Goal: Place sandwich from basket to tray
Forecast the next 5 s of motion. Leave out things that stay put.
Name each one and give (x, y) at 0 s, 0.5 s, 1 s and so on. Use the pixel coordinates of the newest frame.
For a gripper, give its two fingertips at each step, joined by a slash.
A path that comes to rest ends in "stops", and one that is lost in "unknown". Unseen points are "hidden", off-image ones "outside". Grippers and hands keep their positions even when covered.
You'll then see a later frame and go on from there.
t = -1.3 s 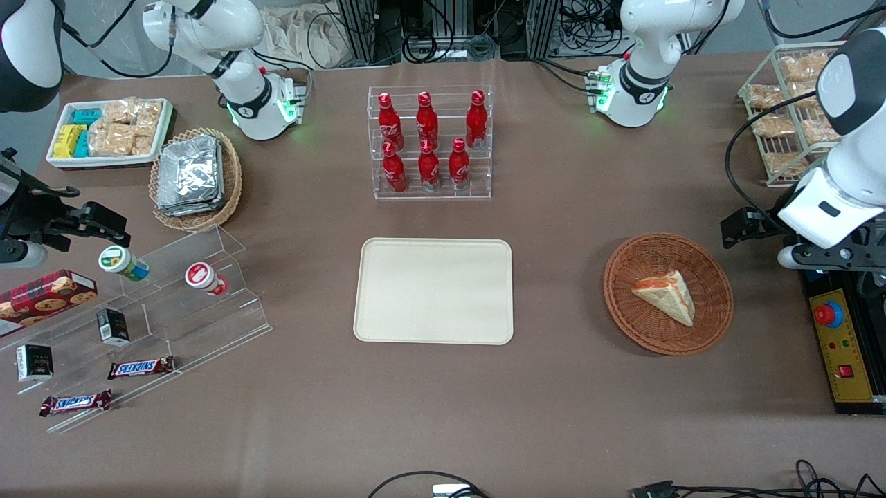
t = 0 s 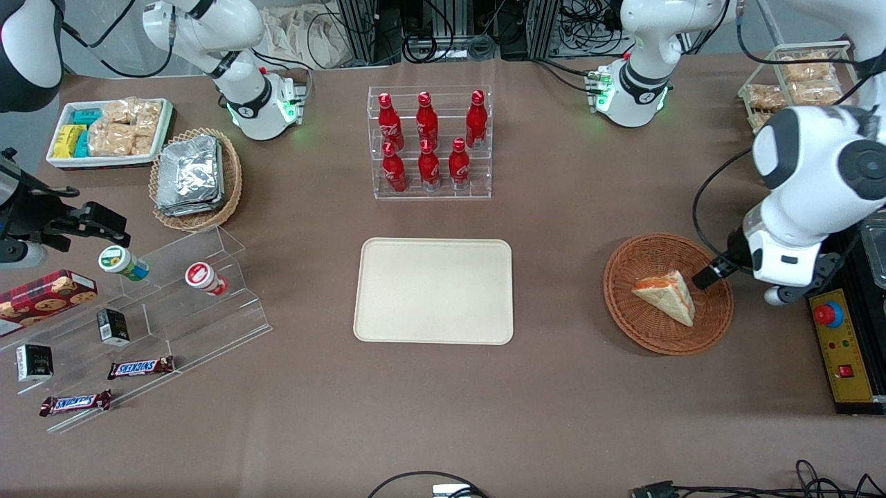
triangular sandwich: (667, 296) (667, 296) (667, 296) (667, 299) (669, 301) (673, 299) (603, 298) (529, 297) (486, 296) stops
right gripper: (694, 278)/(700, 289) (665, 294)/(675, 303) (659, 300)/(670, 311) (658, 299)/(670, 311) (659, 297)/(670, 310) (663, 291)/(671, 306) (594, 298)/(605, 307) (520, 305)/(536, 309) (477, 310)/(496, 310) (479, 309)/(500, 309) (523, 272)/(539, 279)

